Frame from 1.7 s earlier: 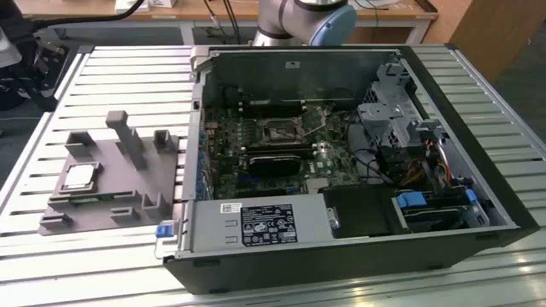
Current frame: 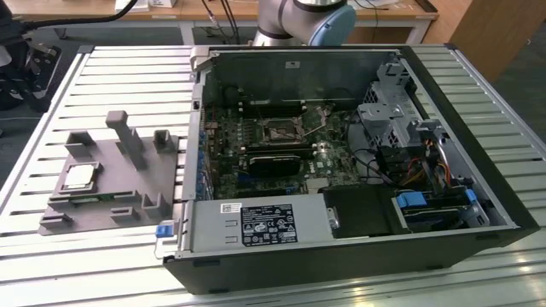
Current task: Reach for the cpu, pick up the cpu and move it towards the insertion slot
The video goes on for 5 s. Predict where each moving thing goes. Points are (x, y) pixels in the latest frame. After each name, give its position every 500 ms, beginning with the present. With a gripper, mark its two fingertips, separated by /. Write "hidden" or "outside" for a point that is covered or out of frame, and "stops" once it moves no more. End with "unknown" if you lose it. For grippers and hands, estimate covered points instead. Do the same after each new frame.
gripper: (44, 109)/(44, 109) (42, 111)/(42, 111) (44, 115)/(43, 115) (47, 120)/(47, 120) (51, 124)/(50, 125) (59, 129)/(48, 129) (69, 132)/(43, 133) (76, 134)/(39, 137) (79, 139)/(41, 141) (82, 143)/(41, 146) (84, 148)/(43, 151)

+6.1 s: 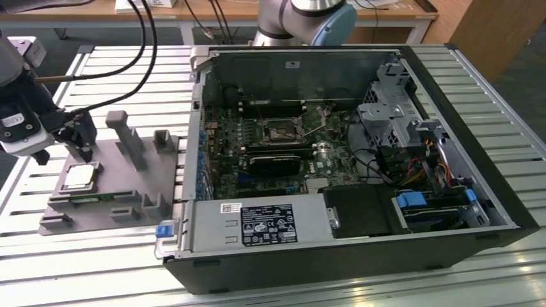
gripper: (88, 158)/(49, 160) (87, 161)/(46, 164) (90, 163)/(43, 166) (91, 166)/(46, 169) (94, 169)/(49, 172) (96, 172)/(51, 175) (97, 173)/(54, 176) (100, 174)/(57, 176) (101, 174)/(58, 176) (98, 174)/(60, 177) (96, 174)/(61, 177)

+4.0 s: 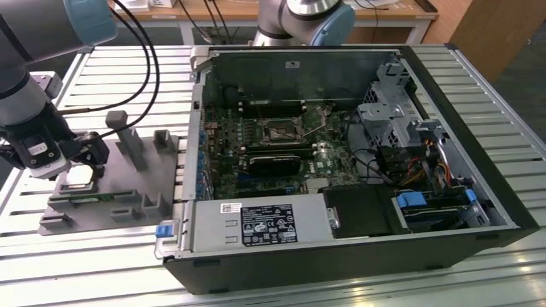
gripper: (101, 174)/(58, 176) (98, 174)/(60, 177) (96, 174)/(61, 177) (96, 173)/(64, 175) (97, 173)/(64, 175) (96, 174)/(64, 176) (96, 175)/(64, 177) (97, 175)/(64, 177) (96, 175)/(66, 177) (93, 174)/(68, 176) (90, 170)/(64, 172)

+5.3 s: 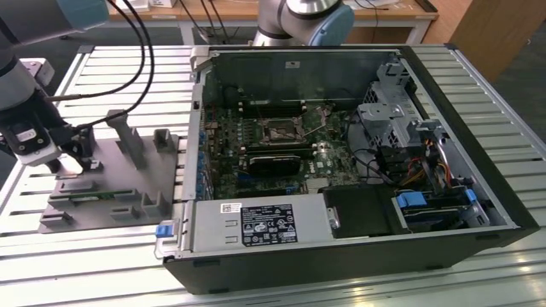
silver square CPU: (69, 165) (64, 161) (60, 156) (53, 150) (47, 143) (41, 136) (32, 126) (23, 116) (14, 105) (5, 95) (11, 92)
gripper: (87, 167)/(61, 169) (84, 163)/(57, 165) (80, 158)/(52, 160) (75, 152)/(46, 153) (69, 145)/(39, 146) (63, 137)/(32, 139) (57, 130)/(25, 131) (49, 120)/(16, 122) (40, 109)/(5, 111) (30, 97)/outside (29, 91)/outside

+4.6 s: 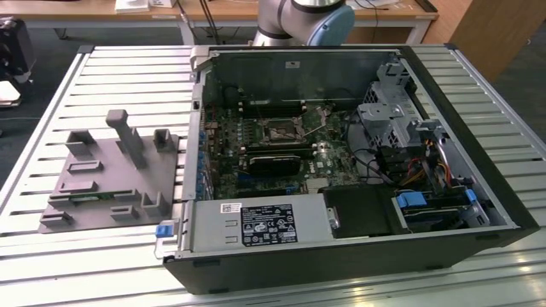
silver square CPU: (3, 93) (13, 91) (22, 90) (32, 89) (42, 89) (52, 90) (63, 89) (77, 89) (92, 88) (105, 88) (117, 87)
gripper: (28, 95)/outside (31, 91)/outside (46, 90)/(9, 91) (59, 90)/(22, 92) (66, 91)/(30, 92) (76, 92)/(40, 93) (85, 91)/(49, 93) (100, 91)/(65, 92) (114, 90)/(79, 92) (127, 90)/(93, 91) (138, 90)/(104, 91)

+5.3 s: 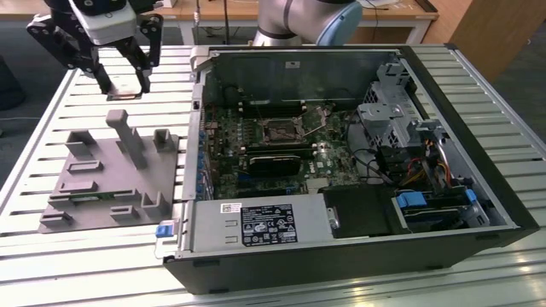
silver square CPU: (125, 86) (139, 86) (154, 85) (168, 84) (183, 84) (196, 82) (207, 80) (215, 77) (221, 74) (228, 73) (233, 72)
gripper: (145, 89)/(112, 90) (158, 88)/(125, 90) (173, 88)/(140, 89) (188, 87)/(155, 88) (202, 86)/(170, 87) (214, 85)/(182, 86) (224, 83)/(194, 84) (231, 79)/(201, 80) (236, 76)/(207, 77) (244, 74)/(215, 75) (251, 74)/(222, 75)

